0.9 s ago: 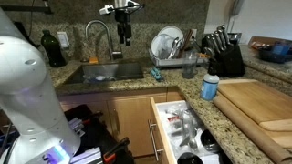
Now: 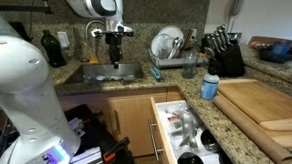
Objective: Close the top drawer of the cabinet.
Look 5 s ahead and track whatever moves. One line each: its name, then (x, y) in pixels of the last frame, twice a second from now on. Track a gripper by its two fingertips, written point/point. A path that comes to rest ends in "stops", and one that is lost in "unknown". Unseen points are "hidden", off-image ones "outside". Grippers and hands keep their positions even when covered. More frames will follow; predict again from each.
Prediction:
wooden cutlery drawer: (182, 134) (182, 134) (182, 134) (182, 134) (182, 134) (182, 134) (182, 134) (186, 134) (192, 134) (205, 133) (214, 132)
black robot gripper: (116, 68)/(113, 65) (122, 77)/(124, 72) (129, 86)/(134, 80) (133, 94)/(140, 88) (136, 102)/(144, 95) (138, 108)/(147, 100) (137, 115)/(147, 108) (139, 124)/(151, 116) (149, 131)/(162, 122) (165, 135)/(179, 125) (183, 126)/(196, 116)

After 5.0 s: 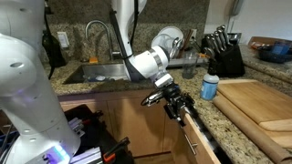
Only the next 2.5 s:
wooden cutlery drawer: (214, 132) (214, 132) (214, 132) (218, 132) (222, 131) (225, 131)
black robot gripper: (183, 126)/(196, 116) (169, 125)/(180, 116) (172, 127)/(183, 117) (177, 129)/(187, 119) (182, 131)/(191, 120) (185, 132)/(193, 121)

